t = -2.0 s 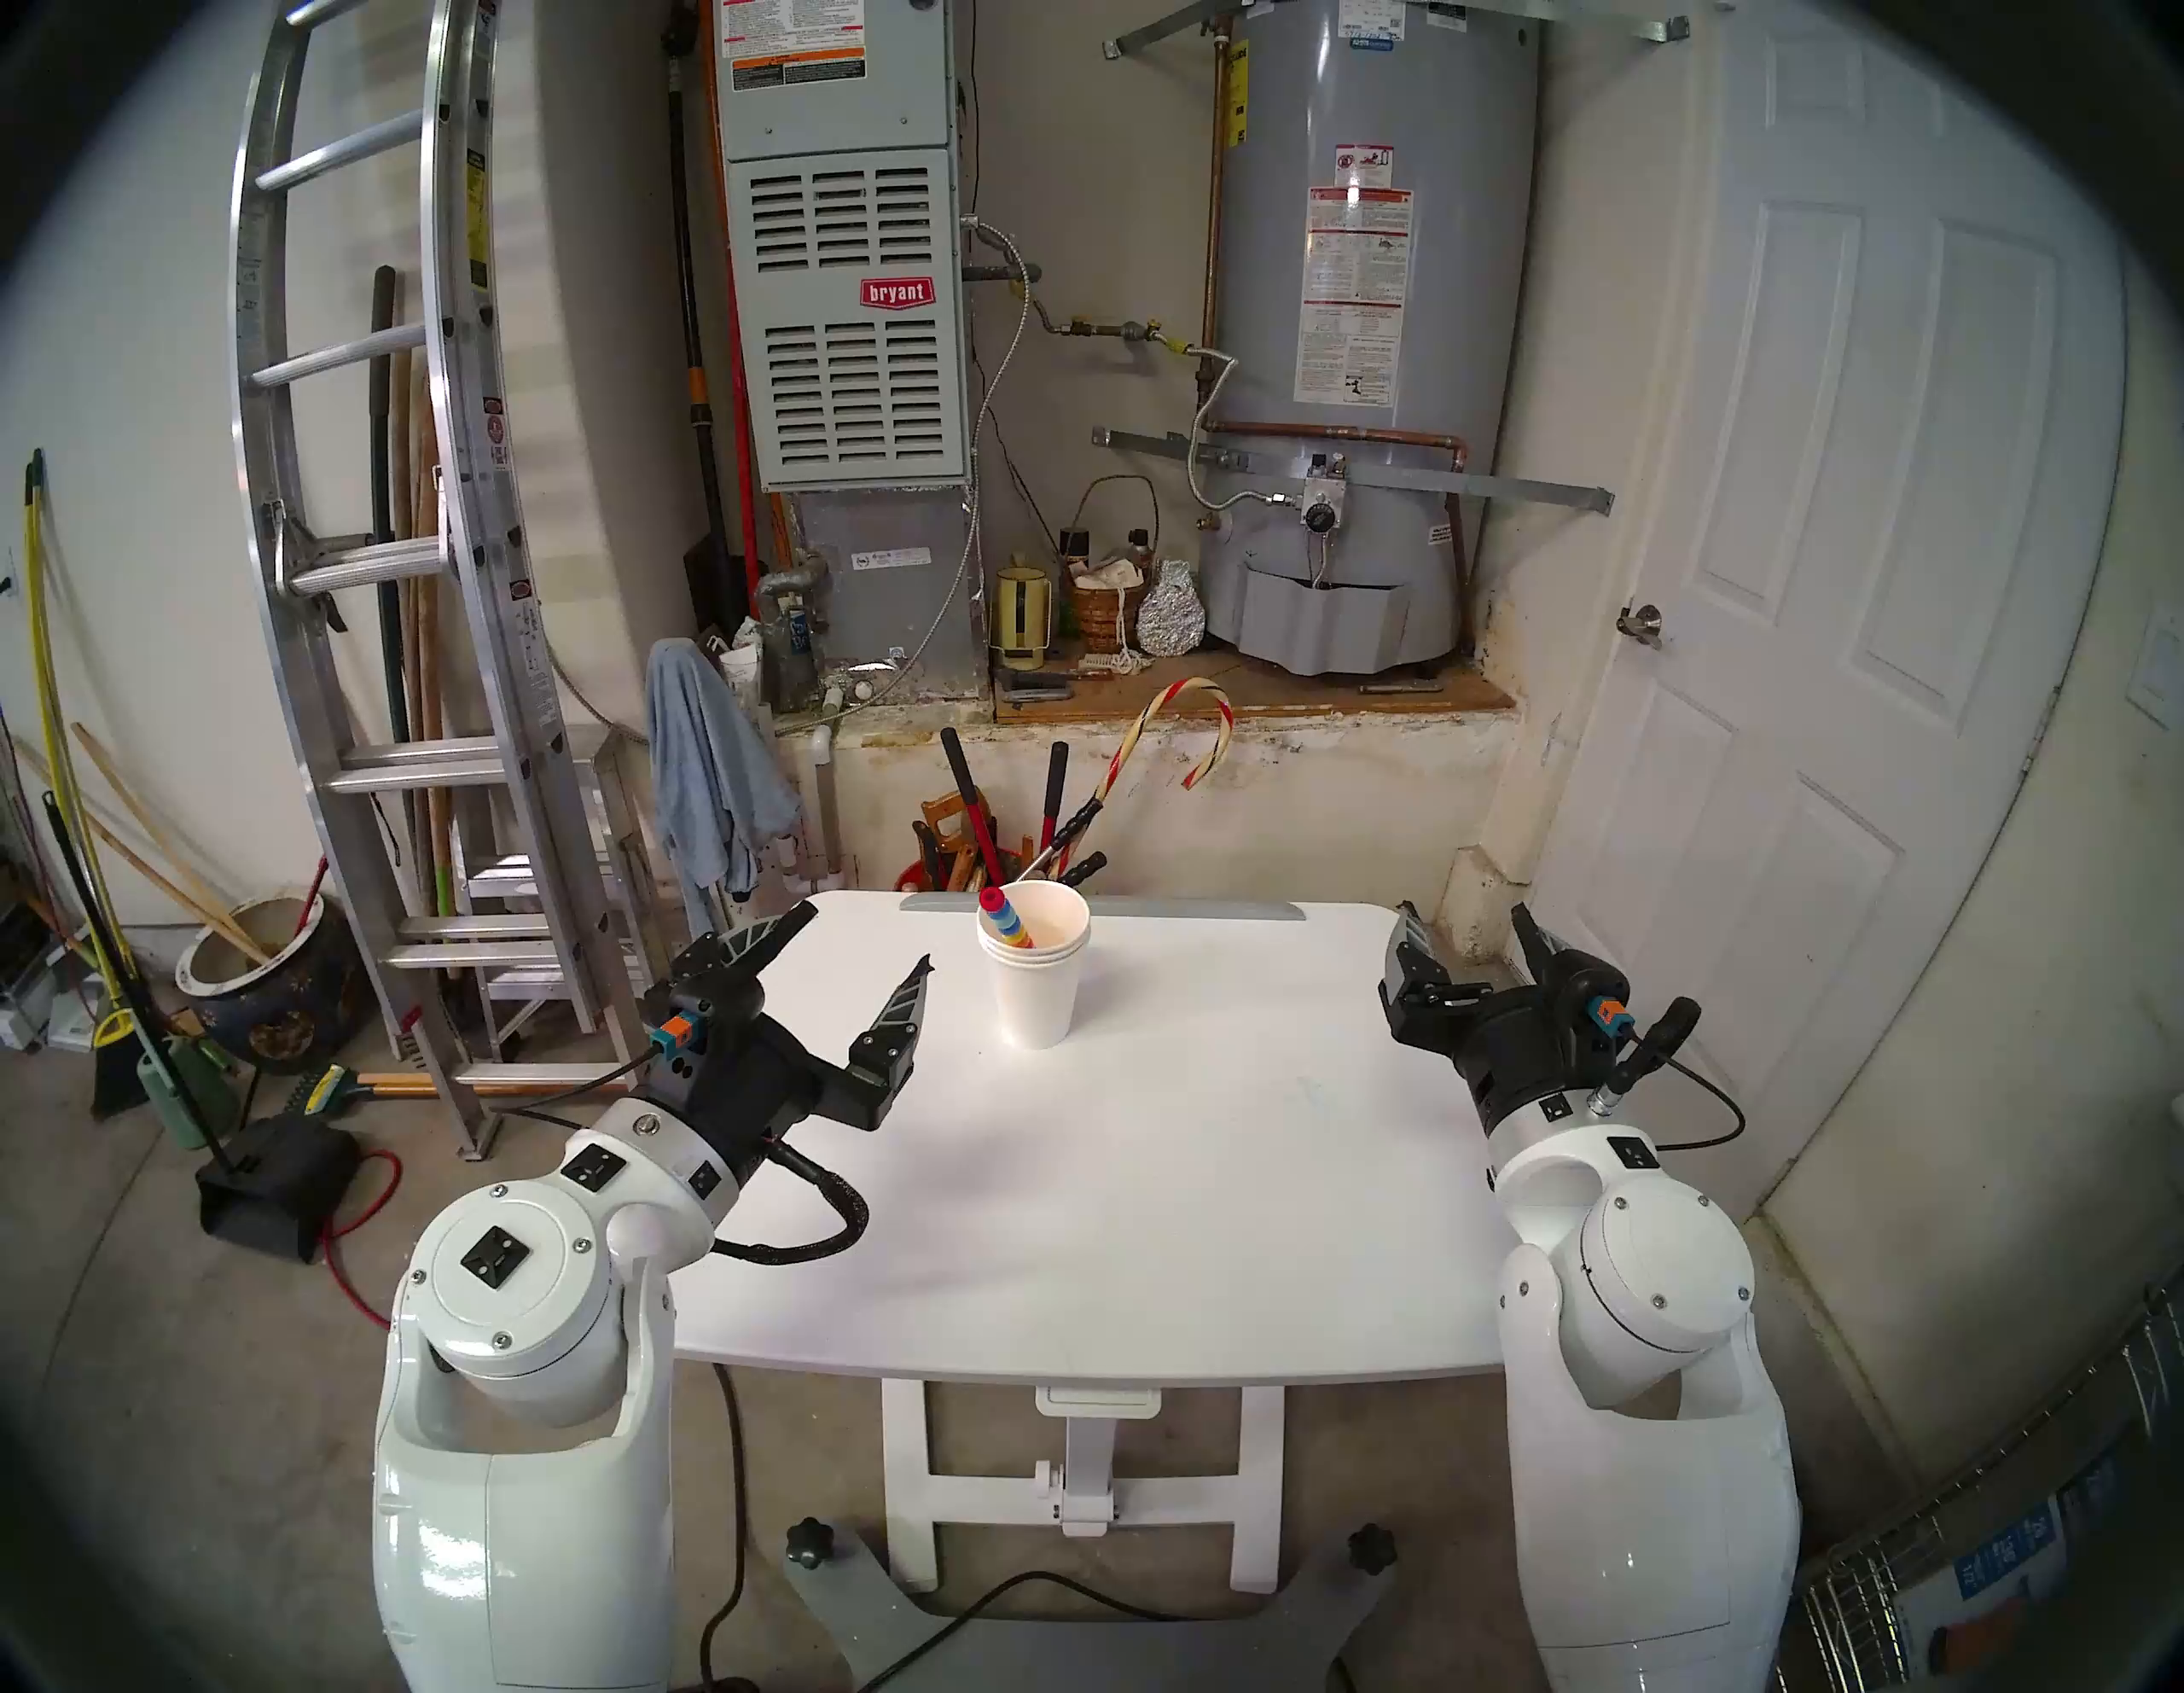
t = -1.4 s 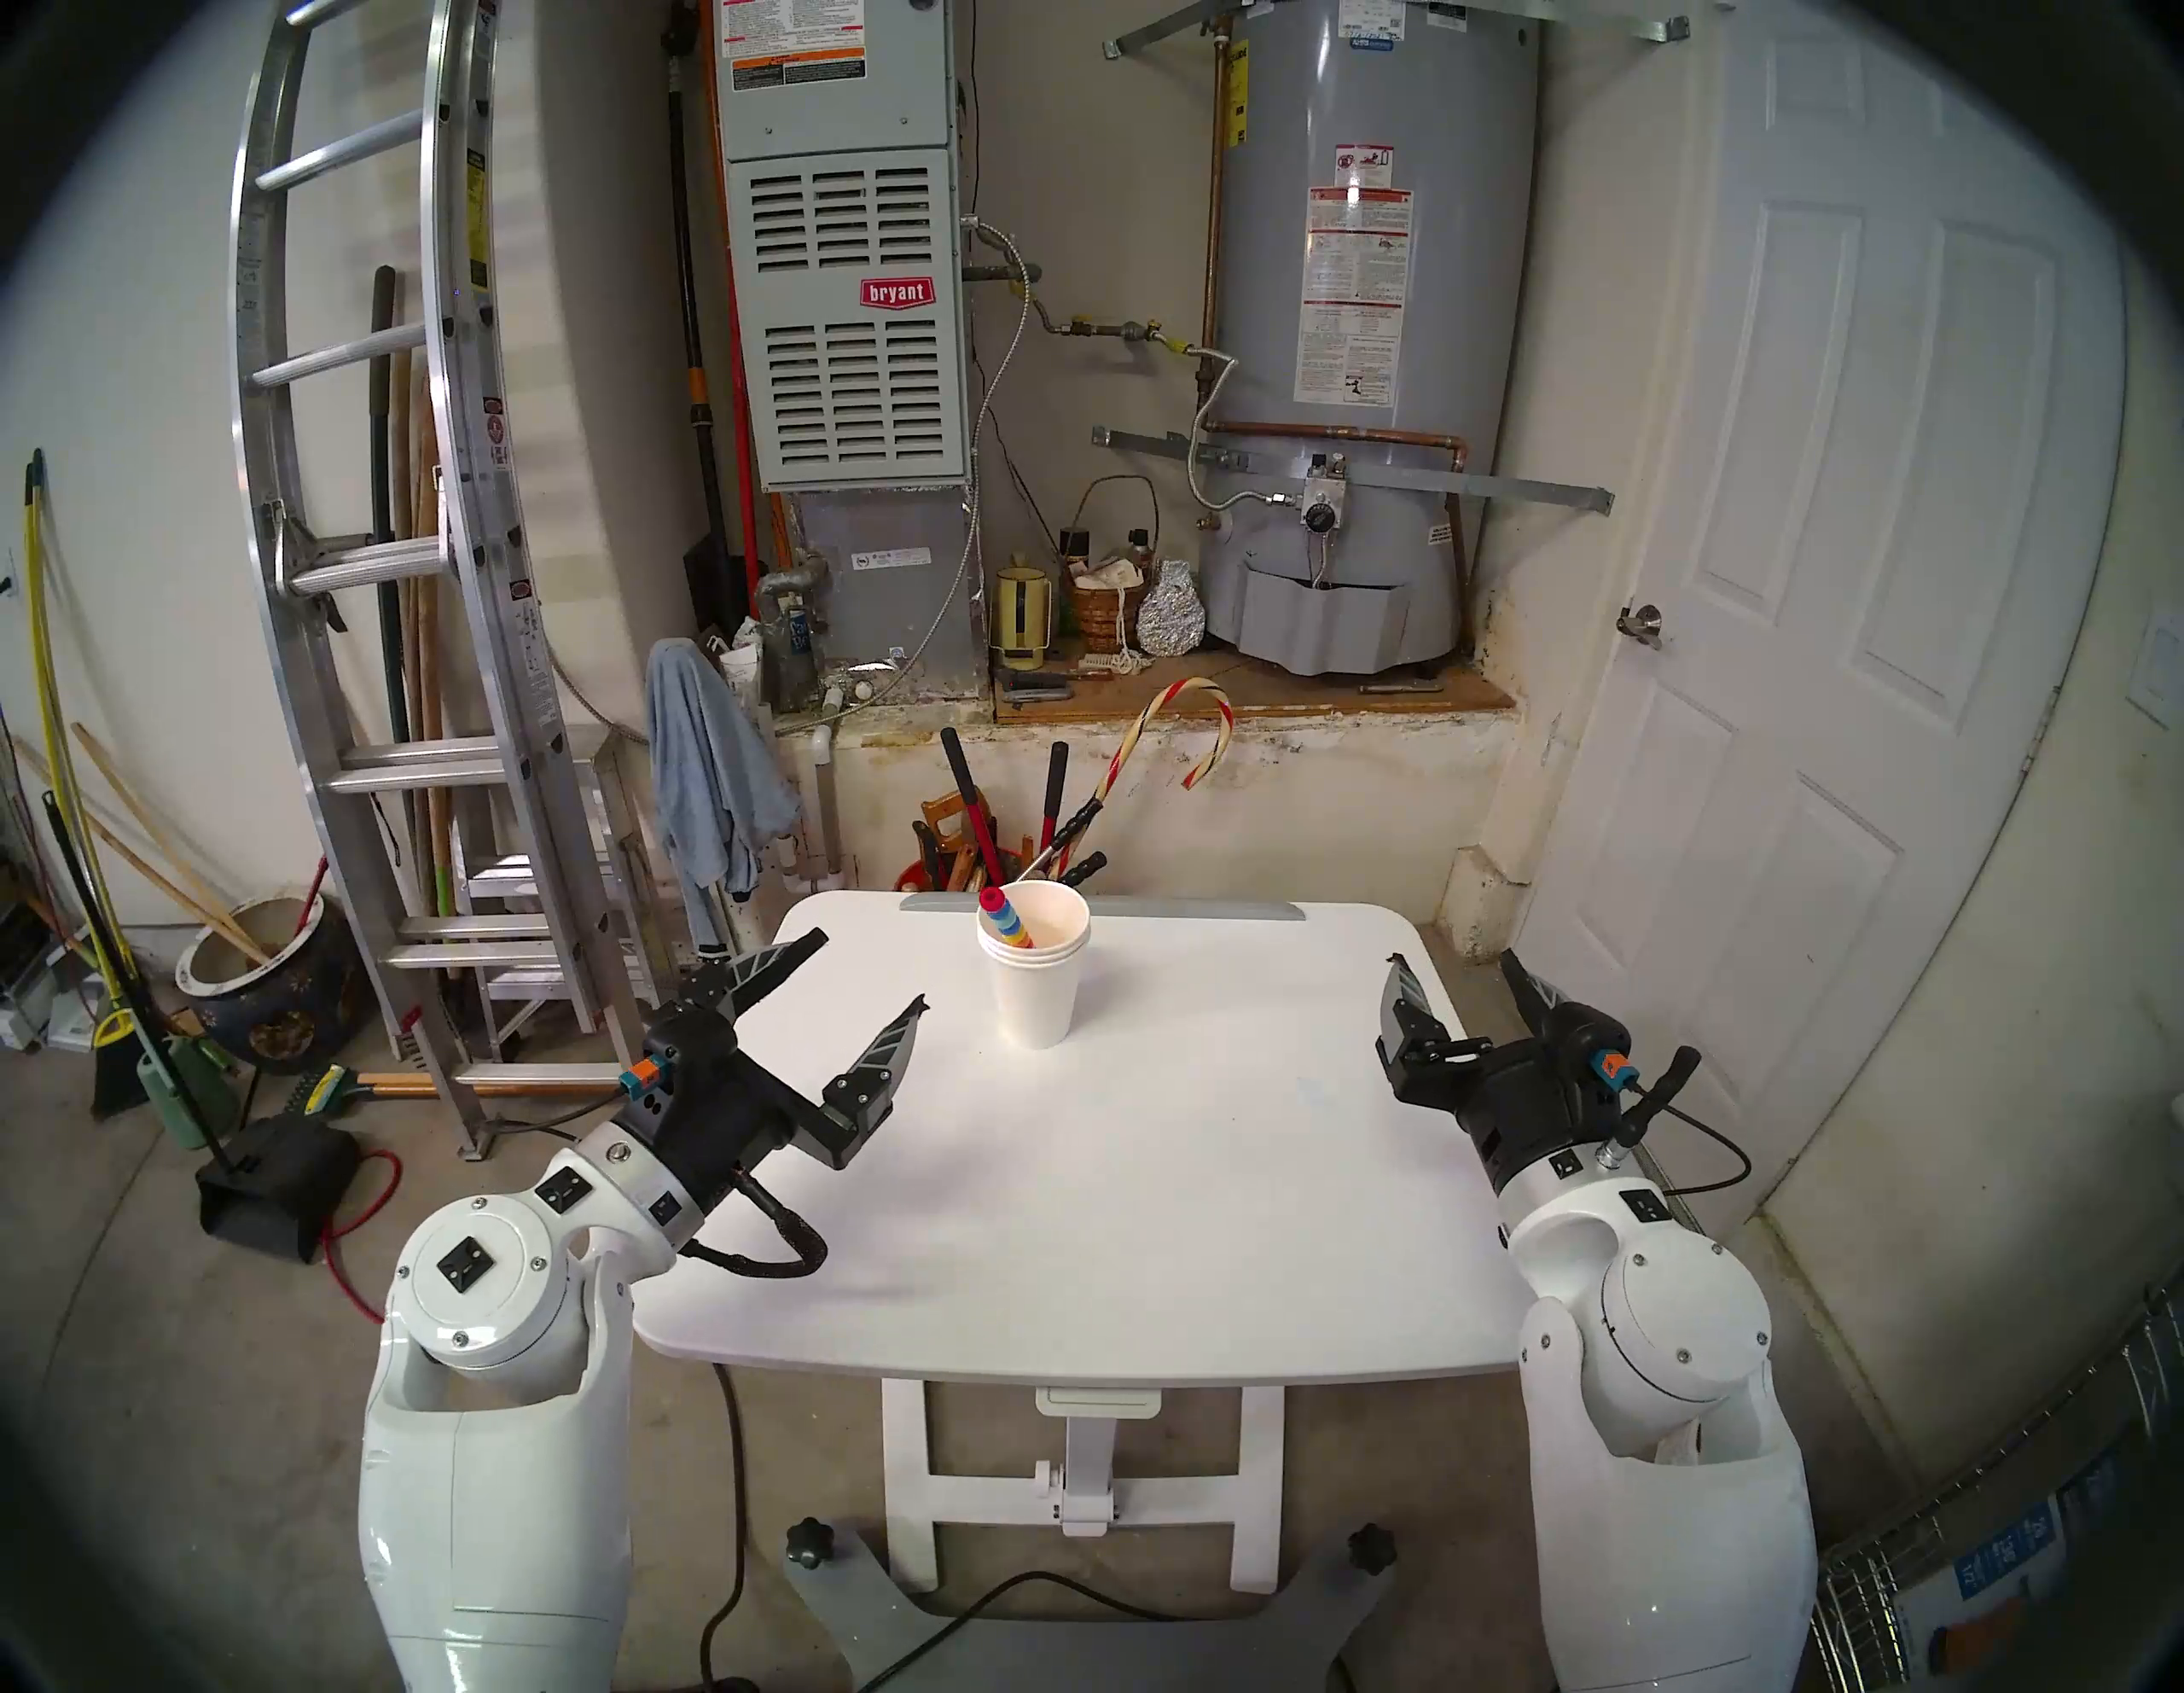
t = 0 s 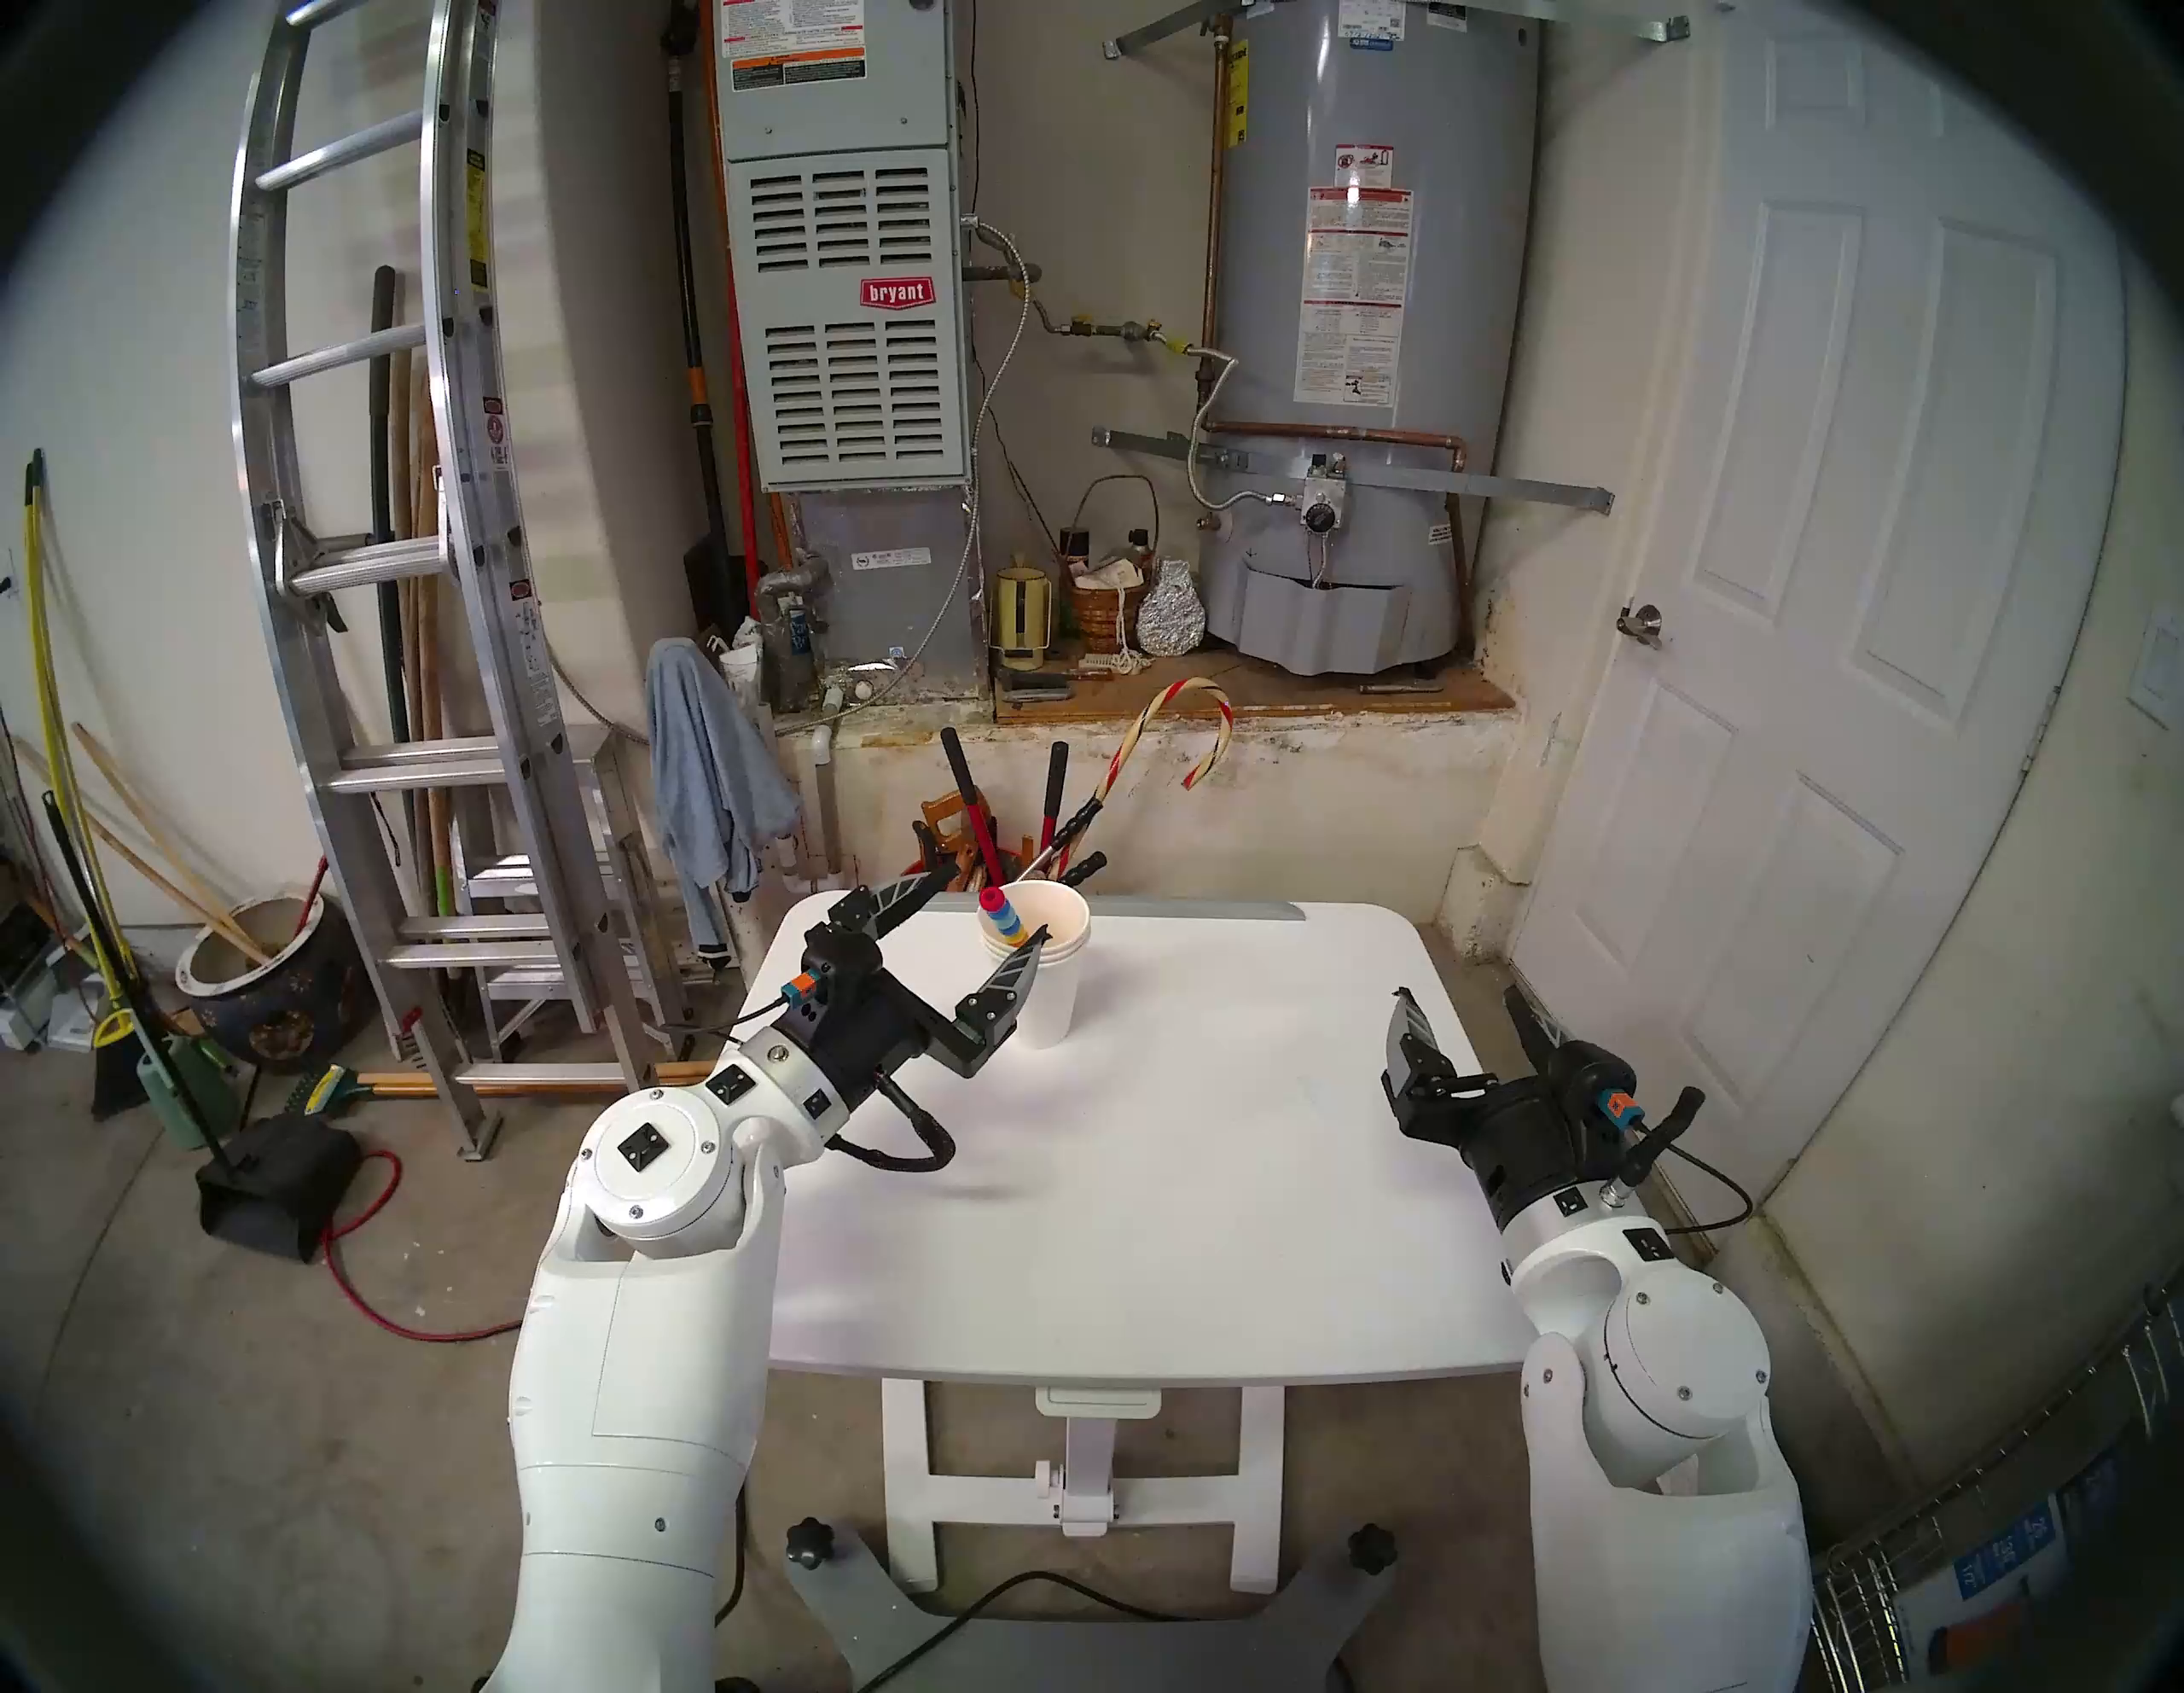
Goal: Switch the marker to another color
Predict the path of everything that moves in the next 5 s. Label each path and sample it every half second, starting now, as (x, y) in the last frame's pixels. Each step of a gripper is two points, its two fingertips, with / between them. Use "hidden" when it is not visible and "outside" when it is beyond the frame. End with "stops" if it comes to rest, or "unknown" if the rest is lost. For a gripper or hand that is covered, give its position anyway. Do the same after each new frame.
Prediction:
beaded marker half with pink and blue end: (1010, 932) (1010, 932) (1010, 932) (1013, 921) (978, 864) (939, 760) (927, 727) (921, 713) (942, 737) (959, 744) (963, 747)
beaded marker half with teal end: hidden hidden hidden hidden (1000, 932) (978, 847) (974, 826) (976, 826) (993, 843) (1007, 846) (1011, 851)
robot's left gripper: (956, 871)/(1041, 927) (979, 872)/(1031, 909) (985, 887)/(1029, 917) (999, 889)/(1024, 905) (973, 832)/(987, 841) (930, 727)/(945, 735) (906, 644)/(921, 652) (912, 682)/(926, 690) (937, 709)/(950, 717) (954, 716)/(968, 725) (957, 724)/(970, 733)
robot's right gripper: (1504, 998)/(1403, 991) (1507, 1003)/(1405, 995) (1510, 1003)/(1408, 995) (1511, 1004)/(1410, 995) (1505, 997)/(1403, 990) (1478, 935)/(1376, 935) (1413, 865)/(1312, 879) (1267, 807)/(1171, 837) (1151, 802)/(1060, 844) (1094, 806)/(1005, 861) (1069, 808)/(980, 866)

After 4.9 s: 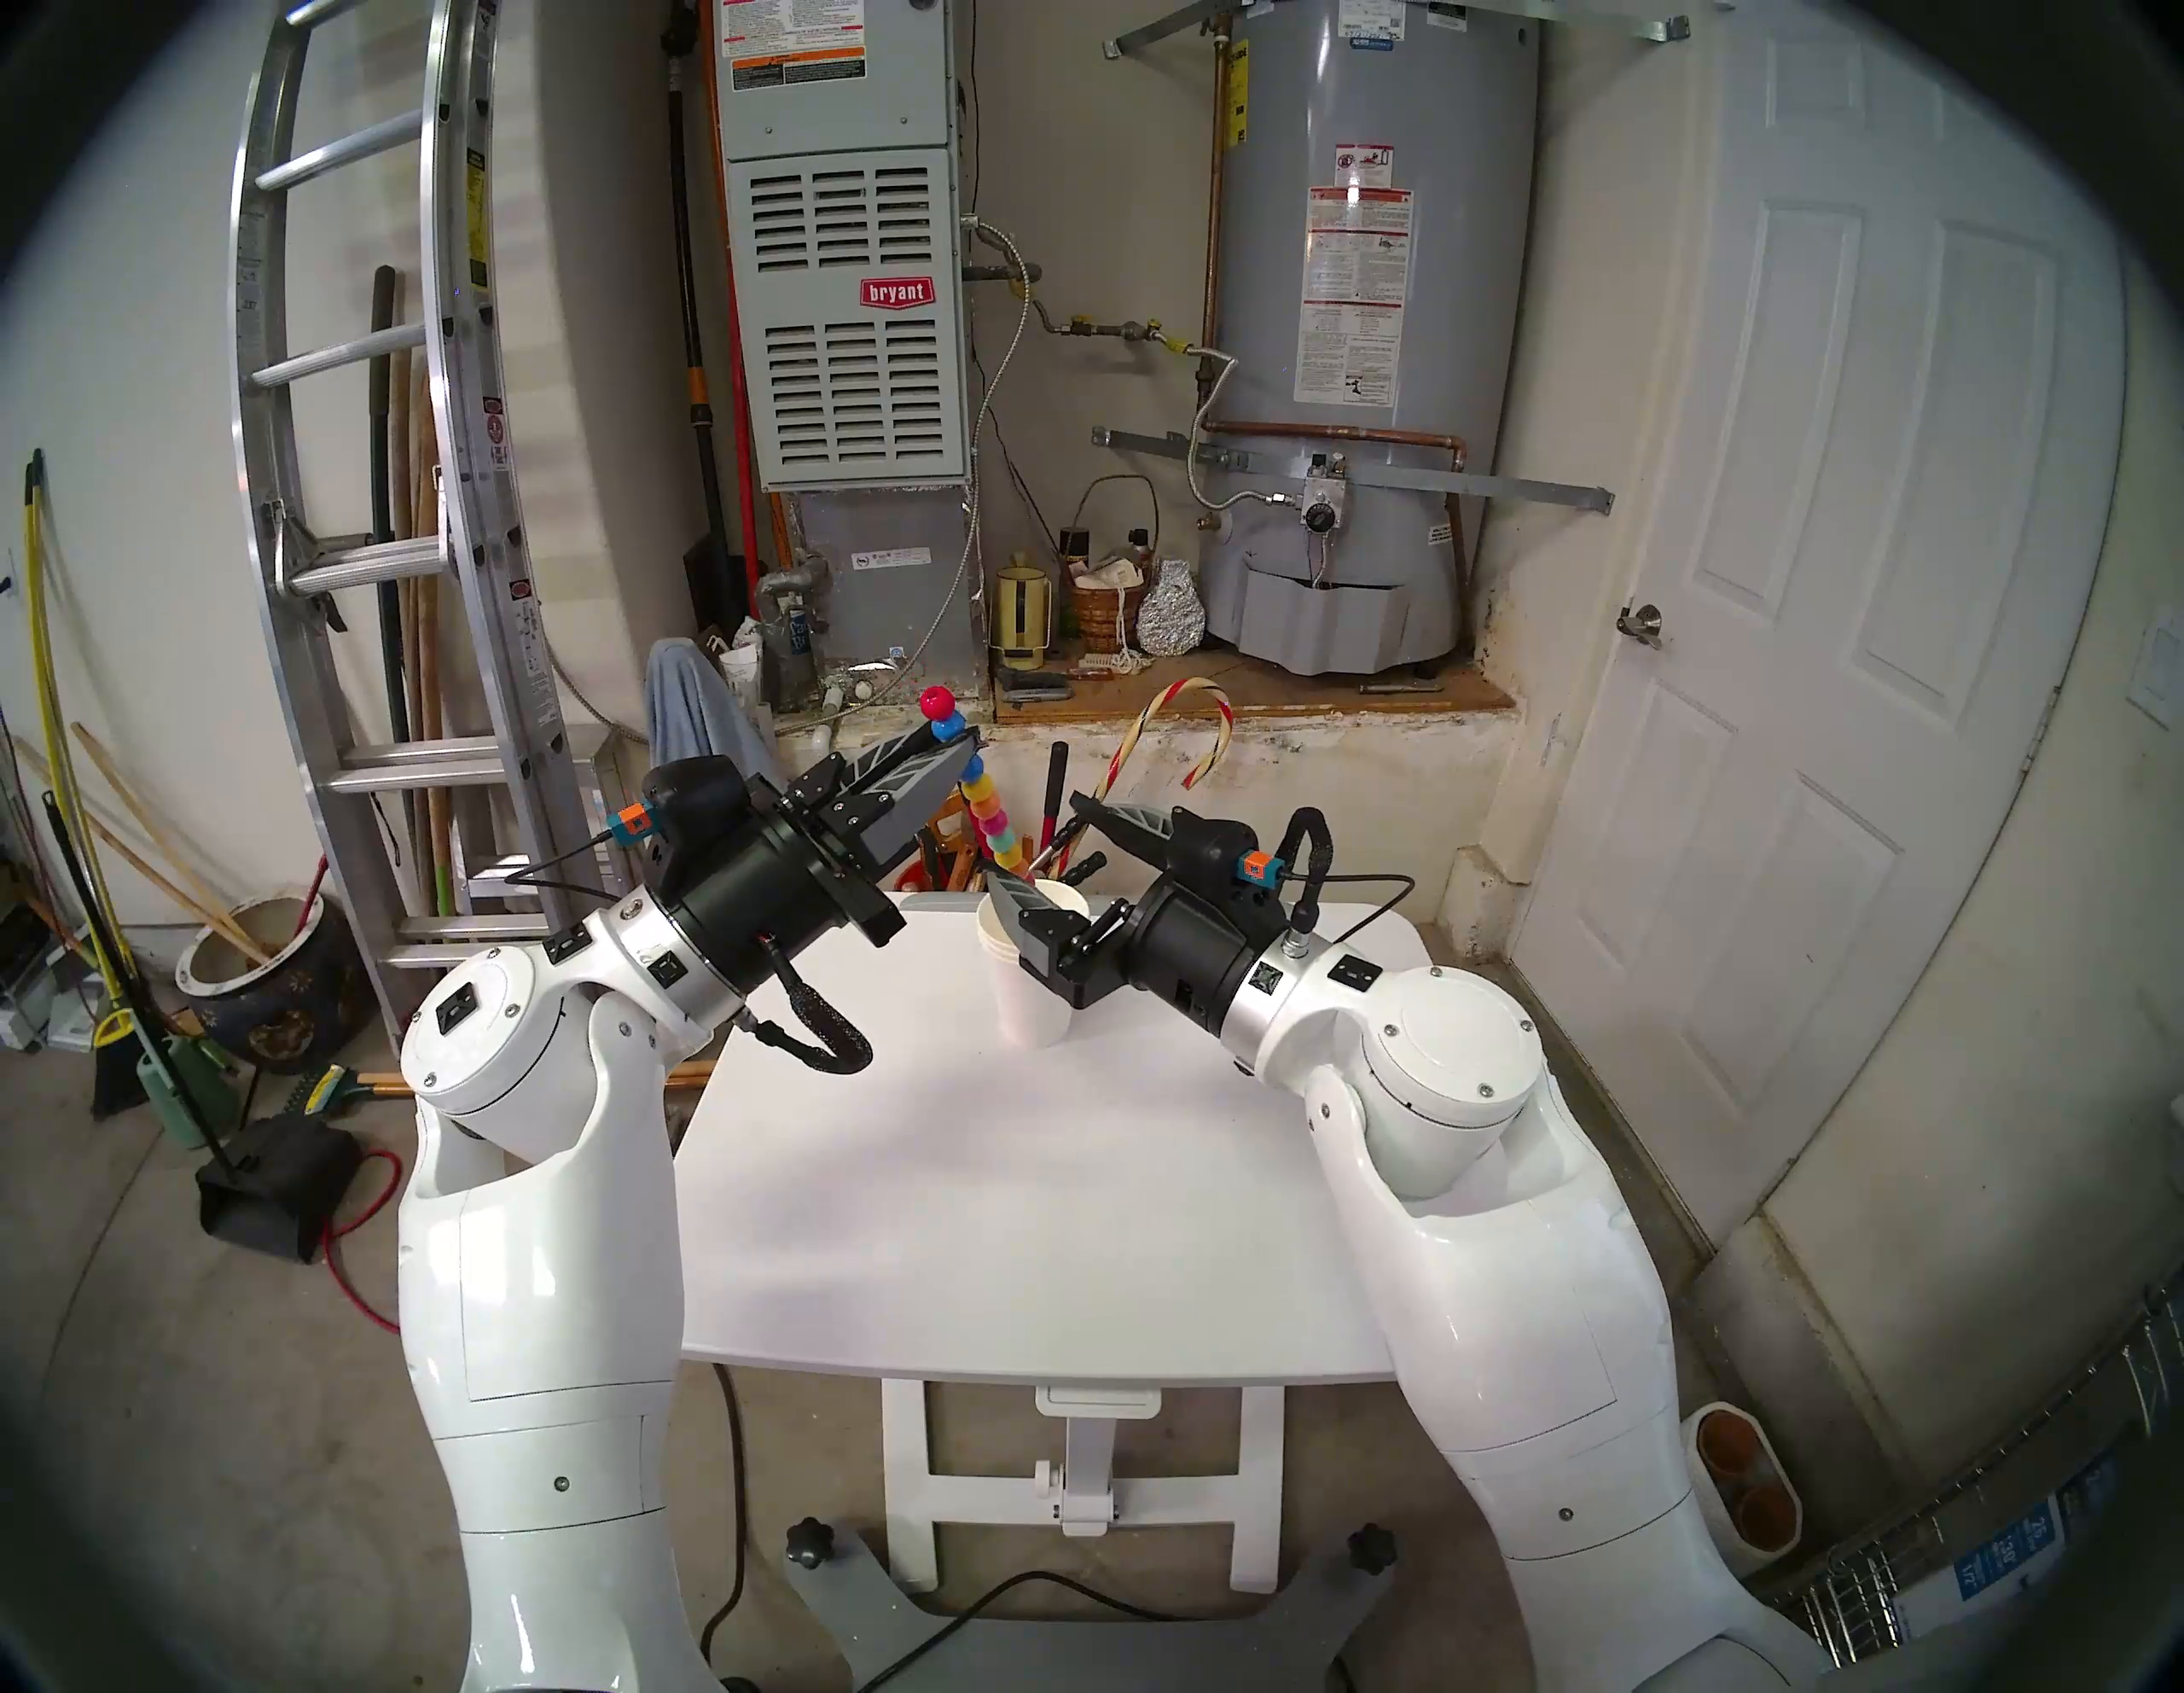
beaded marker half with pink and blue end: (959, 747) (979, 747) (990, 754) (962, 733) (935, 711) (908, 690) (924, 765) (939, 841) (955, 898) (970, 883) (981, 877)
beaded marker half with teal end: (1007, 850) (1027, 853) (1041, 857) (1093, 852) (1145, 848) (1198, 843) (1158, 778) (1117, 714) (1080, 673) (1054, 726) (1037, 753)
robot's left gripper: (956, 725)/(969, 733) (977, 723)/(990, 731) (985, 725)/(998, 733) (986, 724)/(999, 733) (951, 651)/(964, 658) (895, 643)/(909, 651) (924, 788)/(937, 800) (956, 864)/(966, 878) (965, 858)/(975, 872) (979, 841)/(988, 855) (991, 844)/(1000, 858)
robot's right gripper: (1076, 807)/(987, 864) (1069, 808)/(981, 864) (1067, 804)/(978, 860) (1039, 822)/(1009, 842) (1043, 869)/(1031, 878) (1197, 802)/(1188, 806) (1278, 672)/(1270, 672) (1154, 614)/(1146, 613) (1099, 615)/(1090, 615) (1070, 680)/(1062, 680) (1055, 704)/(1048, 706)

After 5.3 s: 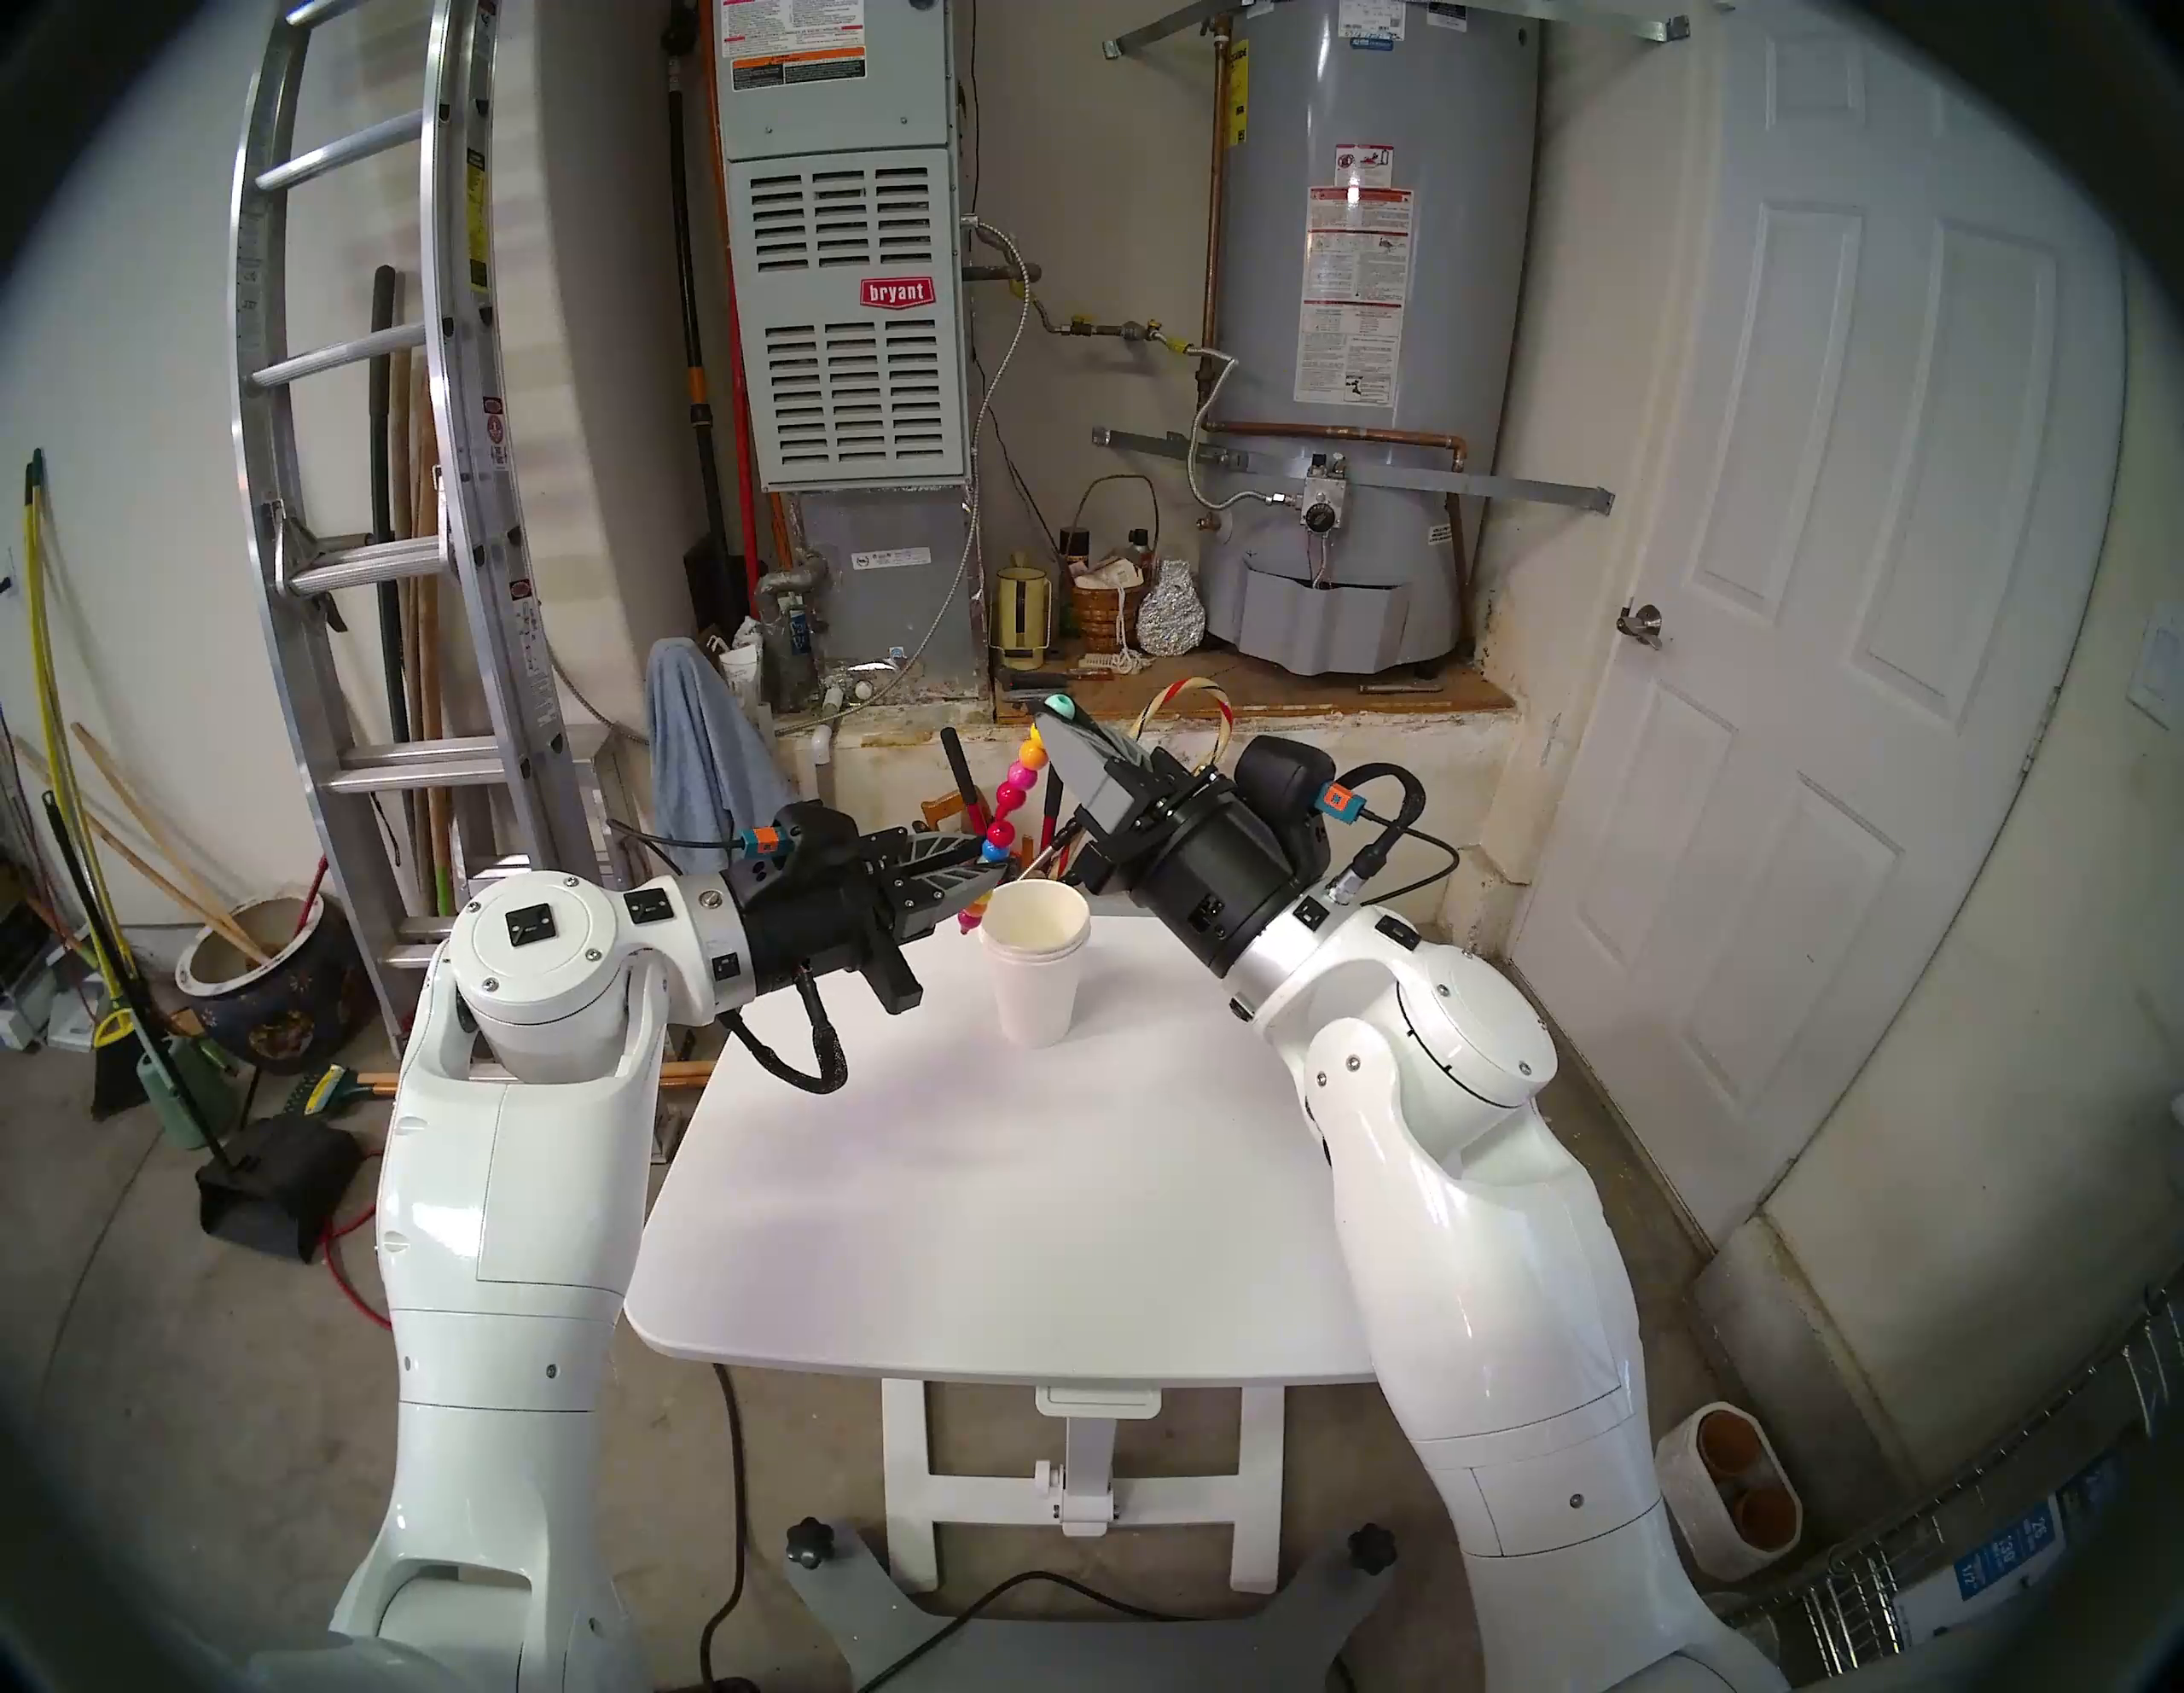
beaded marker half with teal end: (1031, 758) (1031, 758) (1037, 756) (1038, 756) (1036, 758) (1033, 762) (1024, 771) (1020, 780) (1020, 788) stops
robot's right gripper: (1050, 709)/(1042, 711) (1049, 711)/(1042, 713) (1058, 709)/(1051, 710) (1059, 711)/(1053, 712) (1057, 714)/(1050, 715) (1057, 717)/(1050, 718) (1033, 730)/(1026, 733) (1026, 740)/(1018, 744) (1029, 755)/(1022, 759) stops

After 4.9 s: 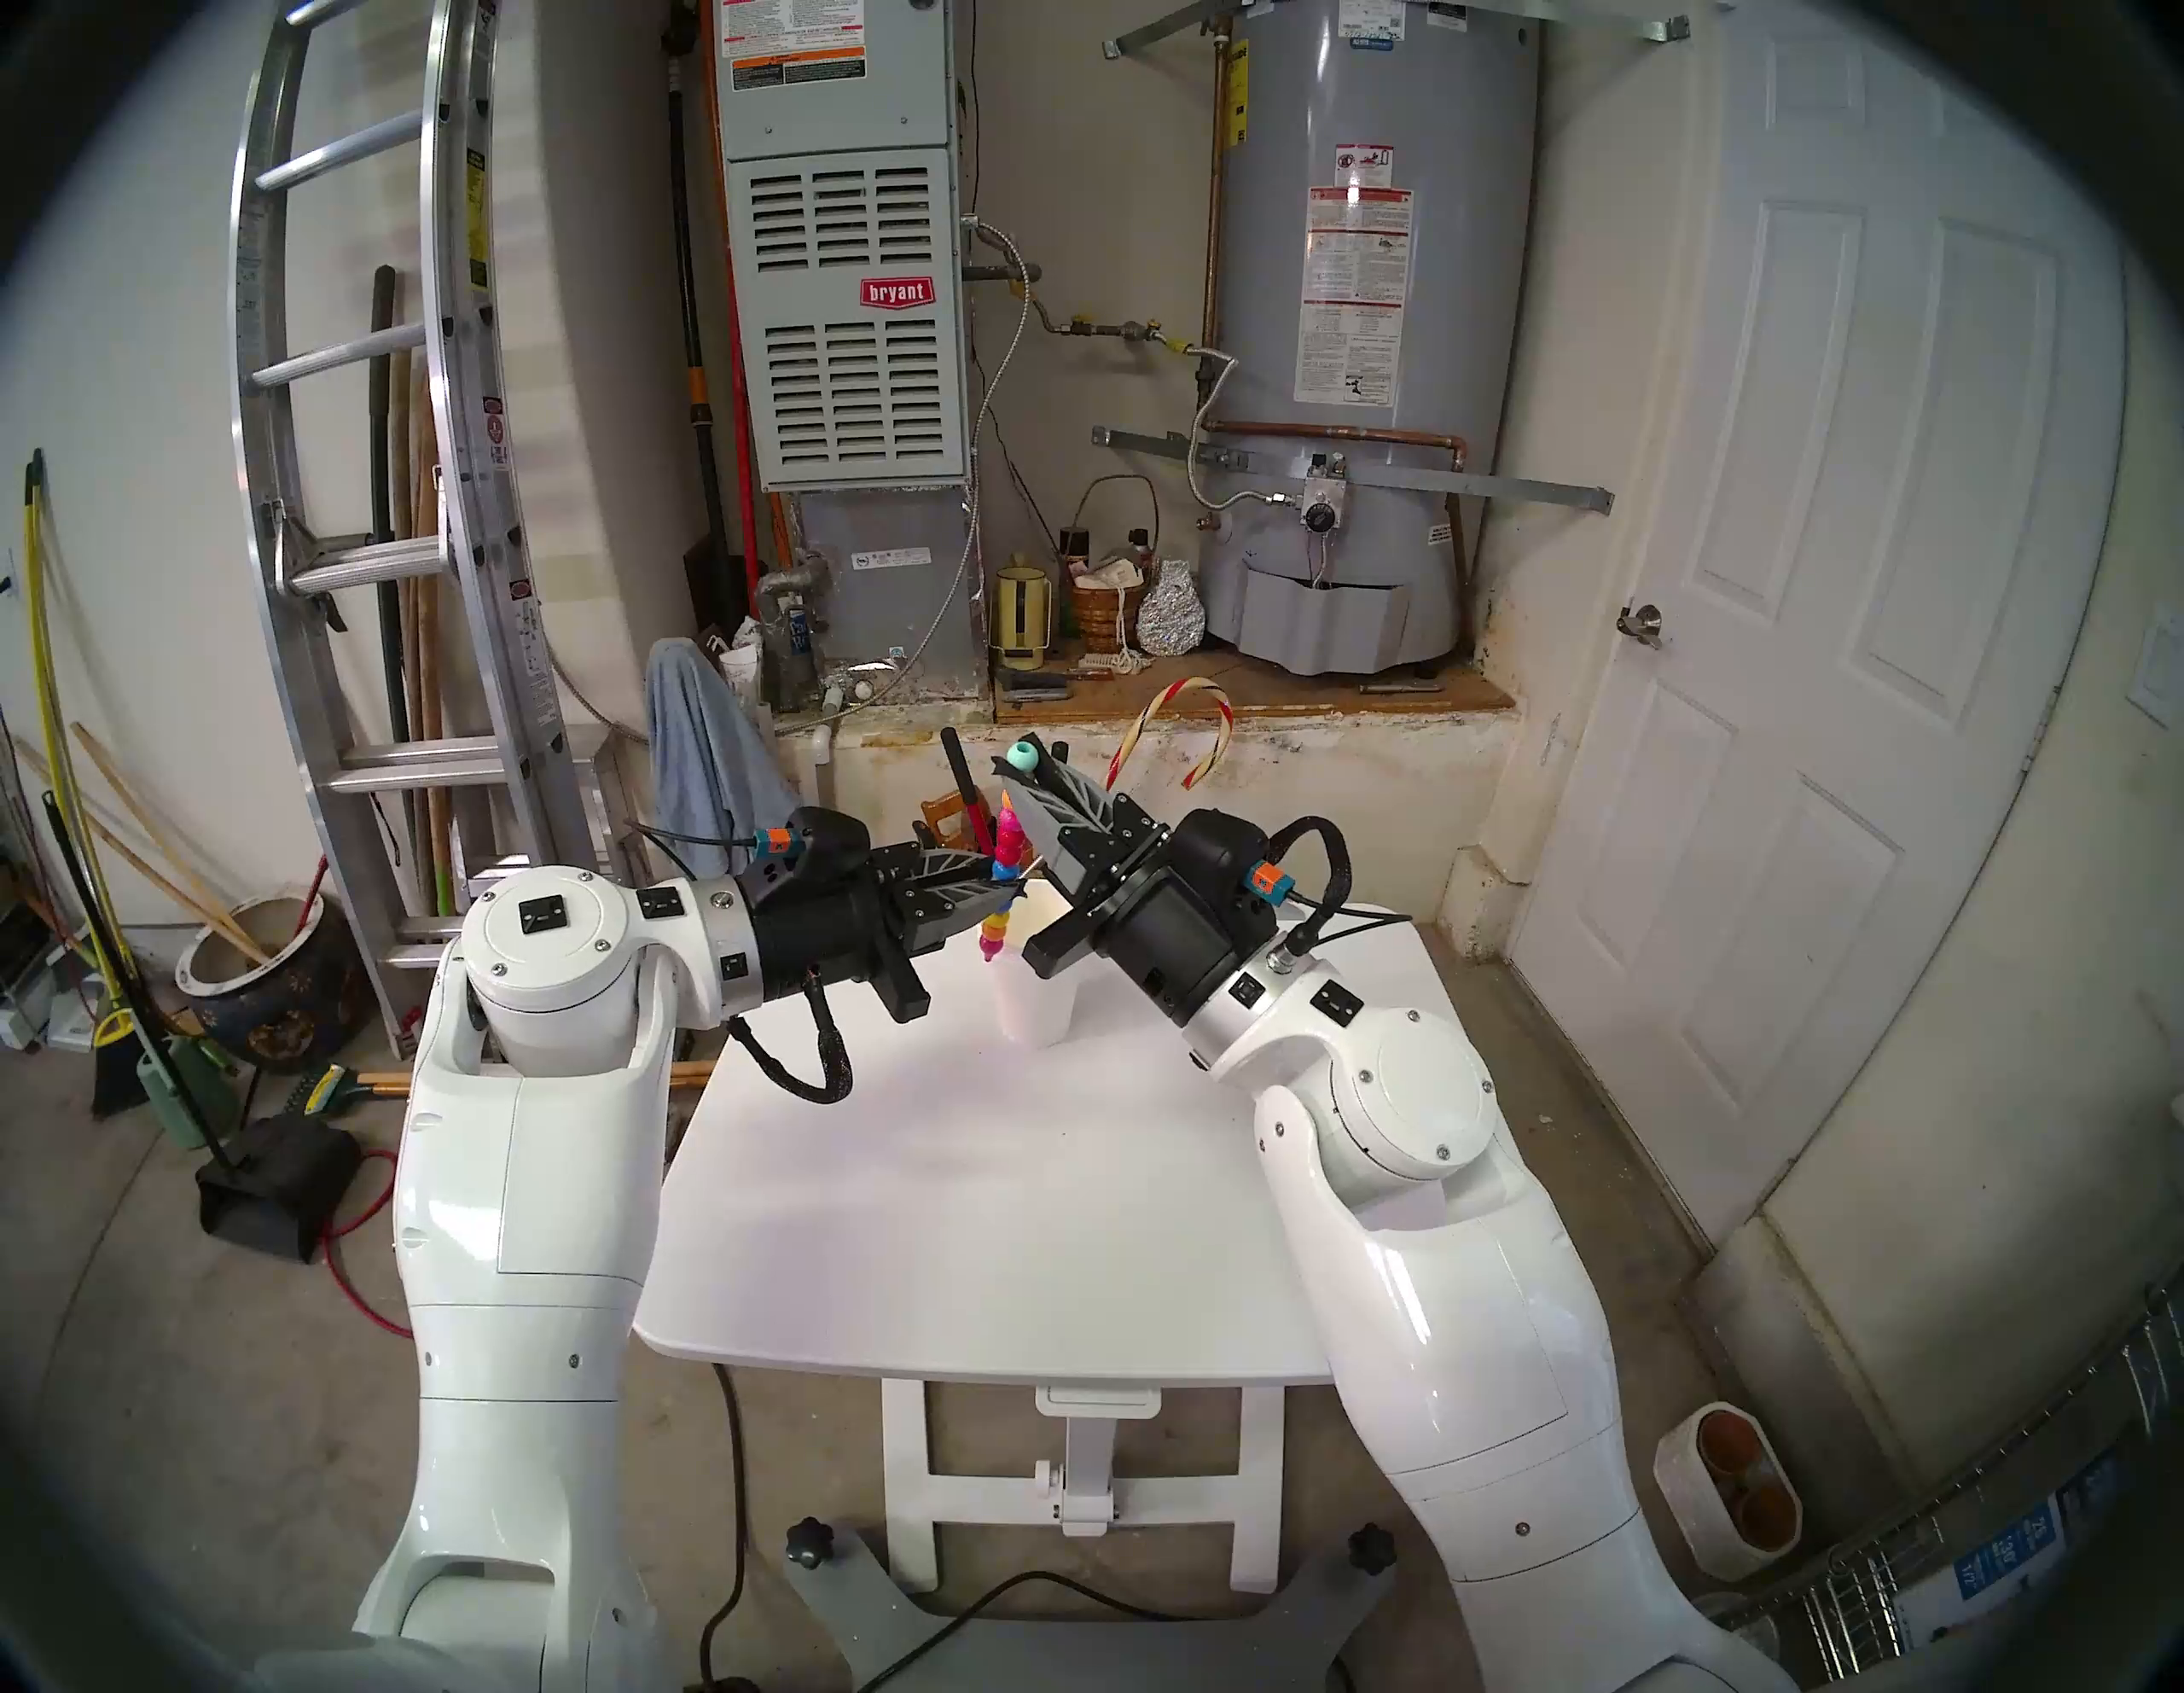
beaded marker half with pink and blue end: (1000, 901) (988, 905) (1017, 894) (1056, 842) (1045, 870) (1034, 898) (1028, 920) (1031, 932) stops
beaded marker half with teal end: (1014, 802) (1019, 795) (1054, 776) (1101, 721) (1081, 760) (1060, 799) (1046, 830) (1041, 850) (1044, 867) (1045, 868) (1061, 876)
robot's left gripper: (1007, 863)/(1016, 876) (1007, 836)/(1022, 859) (969, 786)/(1028, 874) (875, 791)/(938, 876) (836, 789)/(905, 871) stops
robot's right gripper: (1015, 764)/(1009, 767) (1020, 766)/(1014, 769) (1073, 725)/(1068, 727) (1115, 662)/(1109, 664) (1057, 704)/(1052, 706) (1054, 754)/(1049, 757) (1043, 802)/(1038, 805) (1043, 816)/(1038, 819) (1043, 835)/(1039, 838) stops

